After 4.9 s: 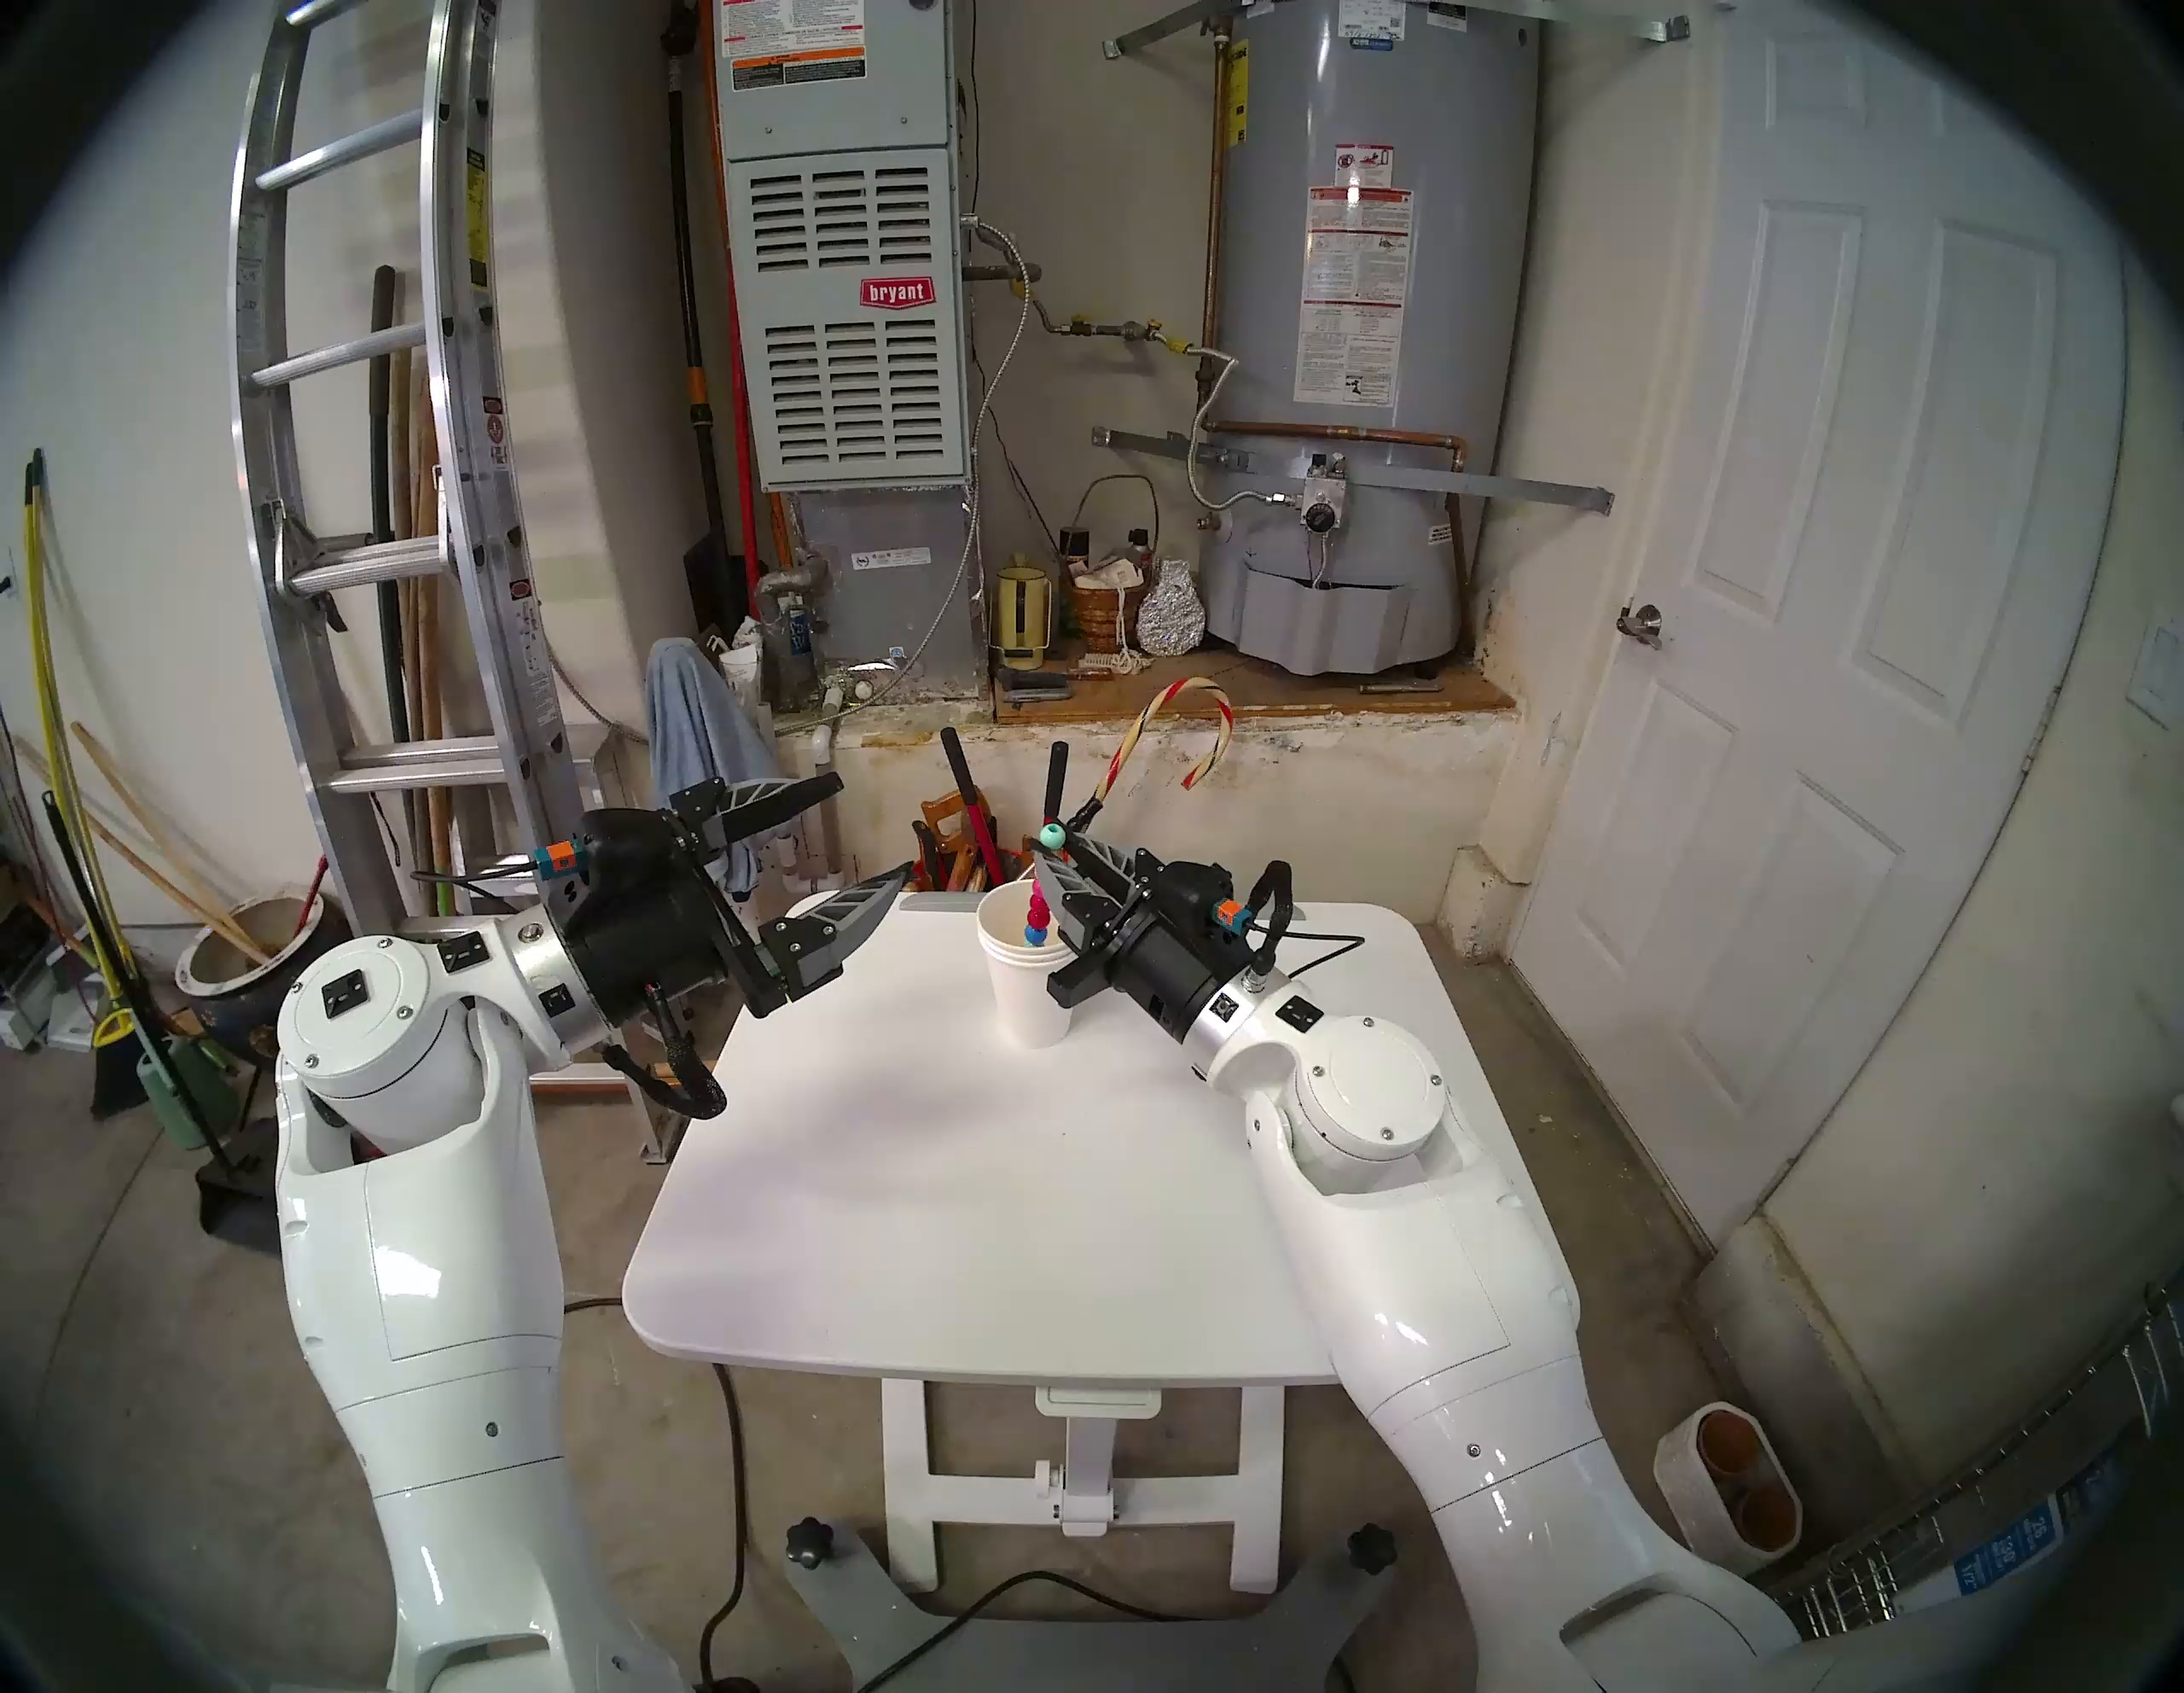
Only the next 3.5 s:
beaded marker half with teal end: (1048, 870) (1116, 898) stops
robot's left gripper: (834, 785)/(904, 864) (835, 785)/(905, 865) (836, 785)/(905, 864) (826, 782)/(897, 860) (792, 761)/(875, 829) (888, 756)/(981, 822) (915, 772)/(1016, 823) (849, 753)/(961, 781)
robot's right gripper: (1054, 831)/(1029, 845) (1082, 812)/(1015, 849) (1106, 798)/(1022, 842) (1190, 711)/(1097, 744) (1403, 697)/(1303, 720) (1478, 754)/(1376, 756) (1504, 755)/(1400, 747) (1508, 773)/(1404, 757)

